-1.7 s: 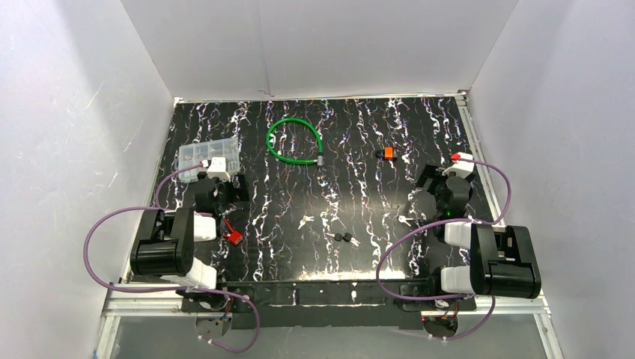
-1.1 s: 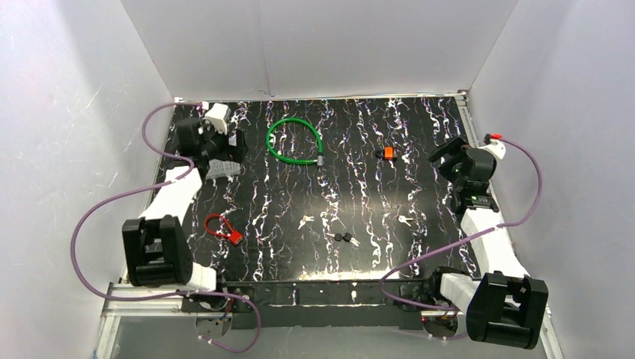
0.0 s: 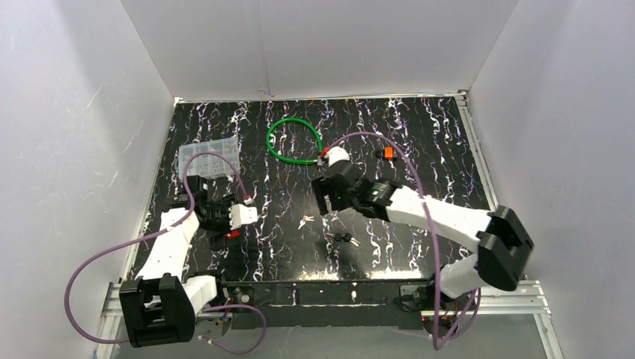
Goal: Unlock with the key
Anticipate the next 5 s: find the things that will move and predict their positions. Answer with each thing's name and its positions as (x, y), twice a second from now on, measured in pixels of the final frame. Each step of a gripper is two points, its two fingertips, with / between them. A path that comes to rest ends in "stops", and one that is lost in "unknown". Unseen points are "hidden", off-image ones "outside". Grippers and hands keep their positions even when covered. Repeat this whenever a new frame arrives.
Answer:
red cable padlock: (223, 229) hidden hidden (223, 229) hidden hidden (270, 217) stops
small silver keys: (307, 221) hidden hidden hidden hidden hidden (329, 215) (326, 211) (325, 207) (328, 203) (330, 197)
left gripper: (234, 236)/(216, 247) (242, 237)/(229, 245) (246, 235)/(237, 241) (234, 223)/(219, 232) (230, 235)/(216, 243) (263, 225)/(248, 232) (290, 220)/(272, 227) (307, 221)/(281, 230) (321, 211)/(298, 221) (321, 212)/(304, 221) (330, 211)/(308, 224)
right gripper: (320, 213)/(330, 211) (310, 219)/(319, 218) (302, 224)/(309, 223) (309, 225)/(313, 225) (319, 227)/(322, 227) (327, 219)/(330, 221) (332, 213)/(334, 216) (330, 209)/(331, 212) (328, 204)/(329, 207) (330, 201)/(331, 204) (332, 195)/(333, 198)

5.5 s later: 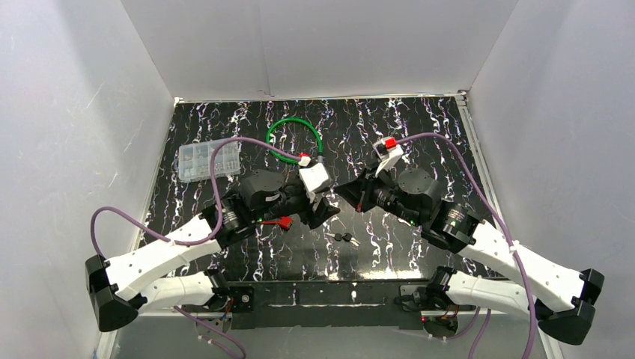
small silver keys: (331, 190) (333, 189) (335, 188) (335, 191) (335, 195) (333, 218) (330, 236) hidden hidden hidden hidden
left gripper: (338, 210)/(313, 227) (336, 202)/(309, 223) (334, 193)/(306, 218) (329, 199)/(304, 219) (323, 205)/(303, 220) (326, 222)/(315, 231) (327, 234)/(324, 237) (320, 229)/(316, 232) (311, 224)/(306, 228) (303, 219)/(298, 224) (298, 211)/(296, 221)
right gripper: (334, 187)/(335, 190) (336, 186)/(337, 189) (337, 185)/(338, 188) (338, 189)/(339, 192) (338, 193)/(339, 196) (351, 199)/(344, 212) (355, 208)/(343, 229) (345, 220)/(337, 241) (341, 230)/(340, 250) (337, 241)/(341, 259) (329, 256)/(337, 268)

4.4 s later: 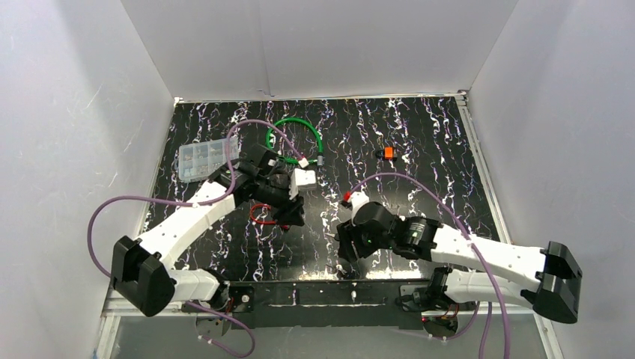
left gripper: (304, 220)/(299, 225) (299, 212)/(297, 222) (296, 206)/(295, 220) (296, 208)/(294, 223) (296, 211)/(294, 226) (296, 213)/(294, 229) (296, 215)/(294, 232) (296, 215)/(294, 232) (296, 215)/(294, 232) (302, 214)/(300, 230) (310, 212)/(308, 228)
right gripper: (338, 238)/(342, 257) (330, 253)/(338, 266) (323, 266)/(334, 275) (321, 266)/(332, 275) (320, 267)/(330, 275) (318, 267)/(328, 275) (317, 268)/(326, 275) (319, 269)/(326, 275) (322, 269)/(327, 273) (322, 253)/(325, 257) (320, 235)/(322, 239)

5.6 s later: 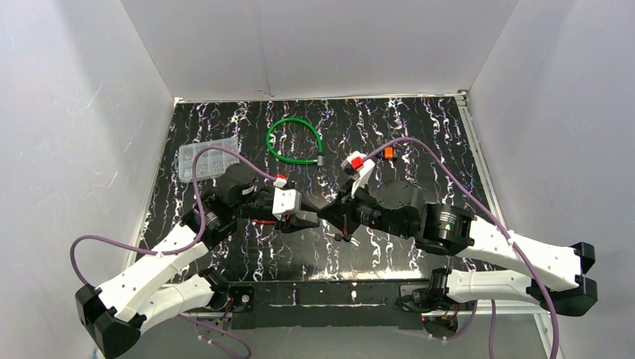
small silver keys: (316, 215) (317, 215) (319, 214) (319, 214) (319, 214) (322, 215) (324, 215) (323, 216) (324, 221) (333, 225) hidden
left gripper: (320, 210)/(319, 225) (321, 215)/(320, 228) (322, 219)/(321, 230) (323, 218)/(323, 230) (323, 215)/(325, 226) (325, 217)/(324, 227) (327, 215)/(326, 230) (327, 219)/(326, 228) (326, 226)/(325, 229) (332, 225)/(330, 228) (333, 221)/(330, 224)
right gripper: (317, 212)/(319, 215) (318, 211)/(320, 214) (319, 210)/(320, 213) (319, 211)/(320, 214) (319, 211)/(319, 214) (323, 211)/(324, 214) (324, 211)/(325, 214) (323, 212)/(324, 215) (326, 211)/(323, 218) (341, 213)/(333, 225) (335, 216)/(328, 227)

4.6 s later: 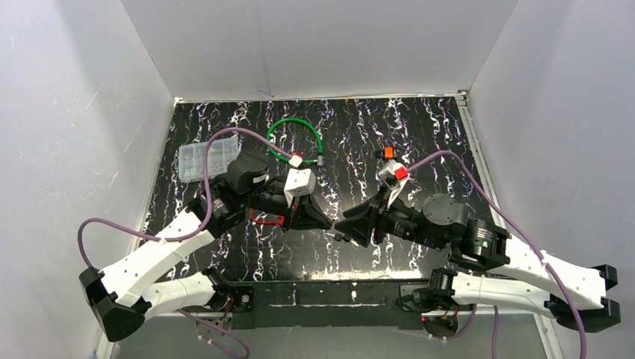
right gripper: (343, 213)/(334, 226) (334, 217)/(327, 227) (335, 215)/(330, 224) (333, 211)/(328, 221) (332, 215)/(329, 221) (331, 219)/(331, 222) (331, 218)/(331, 221) (331, 217)/(331, 220) (330, 219)/(331, 222) (330, 224)/(331, 227) (329, 226)/(329, 230)

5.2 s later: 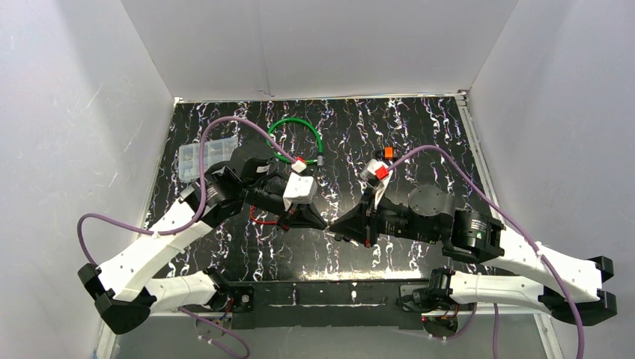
left gripper: (327, 225)/(325, 228) (323, 223)/(321, 226) (318, 222)/(315, 224) (313, 220)/(309, 222) (314, 218)/(310, 220) (316, 219)/(312, 221) (315, 218)/(311, 220) (312, 217)/(308, 219) (311, 216)/(307, 218) (314, 220)/(310, 222) (314, 223)/(310, 225)
right gripper: (329, 226)/(328, 230) (349, 217)/(339, 233) (353, 217)/(343, 233) (357, 217)/(346, 232) (346, 213)/(334, 234) (331, 211)/(314, 233) (337, 208)/(317, 225) (350, 204)/(328, 218) (360, 202)/(337, 216) (338, 209)/(323, 234) (332, 212)/(319, 237)

